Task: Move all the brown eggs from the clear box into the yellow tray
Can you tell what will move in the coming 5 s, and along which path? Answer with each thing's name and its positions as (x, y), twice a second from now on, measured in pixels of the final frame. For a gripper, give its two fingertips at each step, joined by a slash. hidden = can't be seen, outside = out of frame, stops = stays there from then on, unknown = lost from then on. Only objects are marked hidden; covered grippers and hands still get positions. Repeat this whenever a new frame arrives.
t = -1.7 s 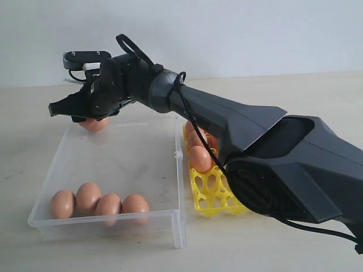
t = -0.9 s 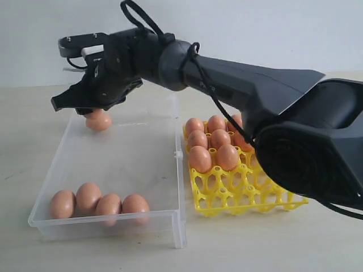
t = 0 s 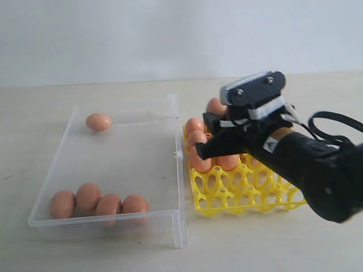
brown egg: (217, 109) (242, 136) (253, 147) (251, 150) (250, 154) stops
brown egg: (136, 207) (136, 207) (136, 207) (136, 207) (136, 207) (136, 207) (134, 207) (135, 205) (134, 200) hidden hidden
robot's right gripper: (205, 118)/(230, 108) (243, 152)/(268, 141) (238, 157)/(261, 147) (237, 151)/(265, 140) (248, 113)/(254, 110) (181, 146)/(183, 145) (127, 202)/(153, 181) (127, 216)/(152, 194) (124, 214)/(146, 191) (129, 205)/(146, 185) (157, 134)/(179, 118)

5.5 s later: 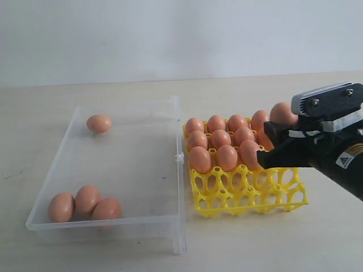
brown egg: (283, 116) (284, 138) (276, 135) (274, 145) (274, 155) stops
brown egg: (107, 211) (107, 211) (107, 211) (107, 211) (107, 211) (107, 211) (107, 211) (107, 210) (109, 202) (112, 182) (144, 167)
brown egg: (88, 199) (88, 199) (88, 199) (88, 199) (88, 199) (88, 199) (88, 199) (87, 200) (87, 199) (86, 195) (89, 192)
robot's right gripper: (264, 127)/(292, 118) (268, 146)/(293, 141) (261, 144)/(285, 139) (260, 146)/(283, 141) (259, 151)/(287, 144) (213, 118)/(240, 110) (92, 177)/(126, 173) (84, 208)/(123, 201) (95, 220)/(131, 212) (101, 212)/(129, 203) (134, 158)/(157, 142)

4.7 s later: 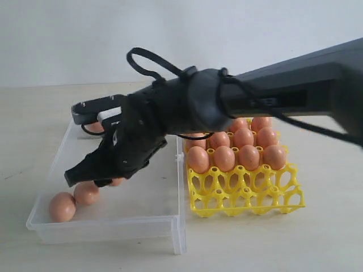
brown egg: (113, 174) (165, 162) (206, 154) (204, 160) (203, 160) (201, 175) (202, 179) stops
brown egg: (86, 193) (91, 191) (94, 192) (88, 198) (87, 194) (87, 193) (87, 195) (87, 197) (89, 195) (98, 178) (139, 126)
robot's right gripper: (97, 181)/(123, 170) (166, 151)/(190, 137) (192, 169)/(214, 156) (191, 171)/(213, 158) (190, 171)/(212, 158) (189, 175)/(215, 160) (171, 146)/(200, 138) (86, 178)/(118, 167) (70, 201)/(97, 189) (84, 186)/(108, 173) (128, 138)/(151, 127)

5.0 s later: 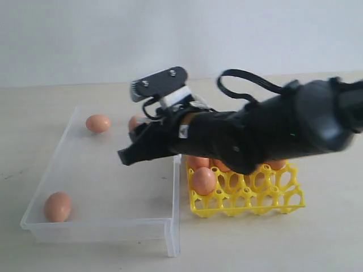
brown egg: (139, 126) (223, 156) (225, 165) (227, 175) (228, 177) stops
brown egg: (58, 207) (58, 207) (58, 207) (58, 207) (58, 207) (58, 207) (58, 207) (58, 208) (71, 194) (140, 145) (254, 150)
robot's right gripper: (128, 138)/(151, 127) (213, 167)/(236, 156) (217, 177)/(238, 166) (216, 182)/(241, 169) (217, 157)/(244, 142) (60, 188)/(93, 176) (42, 210)/(74, 197) (43, 210)/(74, 197) (47, 213)/(75, 200) (135, 147)/(158, 133) (244, 162)/(271, 154)

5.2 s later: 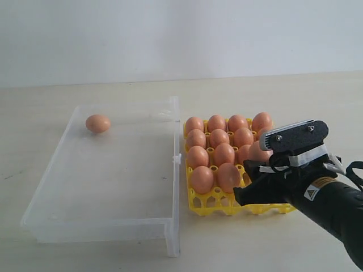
brown egg: (260, 153) (256, 163) (254, 169) (254, 174) (255, 176) hidden hidden hidden hidden hidden hidden
robot's right gripper: (245, 166)/(272, 157) (242, 176)/(268, 167) (237, 180)/(267, 168) (238, 162)/(271, 149) (186, 105)/(213, 95) (109, 116)/(133, 96) (89, 133)/(106, 109) (89, 132)/(106, 110) (90, 132)/(108, 111) (88, 134)/(106, 114) (94, 134)/(107, 119)

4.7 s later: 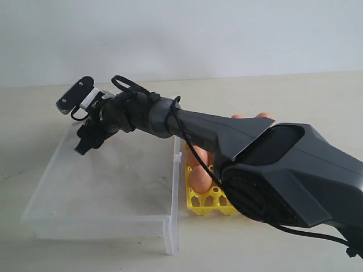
brown egg: hidden hidden hidden hidden (274, 157) hidden hidden (274, 157) (273, 155) (270, 149) (269, 150)
brown egg: hidden hidden hidden (255, 176) (255, 176) (255, 176) (255, 176) (255, 176) (254, 174) (252, 171) (249, 171)
brown egg: hidden hidden hidden hidden (160, 116) (233, 124) (265, 145) (289, 159) (286, 164) (277, 158) (277, 168)
robot's right gripper: (89, 136)/(107, 115) (96, 136)/(108, 120) (96, 139)/(111, 124) (96, 148)/(113, 133) (147, 126)/(170, 113) (229, 148)/(254, 137) (257, 158)/(284, 151) (283, 170)/(311, 163) (277, 181)/(303, 172) (266, 171)/(291, 163) (264, 171)/(295, 161)

